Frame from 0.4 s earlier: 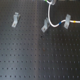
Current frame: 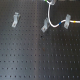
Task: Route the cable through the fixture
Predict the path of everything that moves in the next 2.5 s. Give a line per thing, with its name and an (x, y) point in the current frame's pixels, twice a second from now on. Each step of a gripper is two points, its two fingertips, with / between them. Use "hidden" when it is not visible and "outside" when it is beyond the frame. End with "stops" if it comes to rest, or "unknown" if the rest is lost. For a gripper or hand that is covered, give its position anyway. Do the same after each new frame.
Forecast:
white cable: (56, 21) (55, 22) (55, 21) (55, 21) (55, 22) (55, 23)
robot gripper: (52, 5)/(53, 4) (51, 6)/(52, 5) (47, 7)/(48, 6) (45, 10)/(46, 9) (44, 15)/(45, 13) (45, 19)/(45, 17)

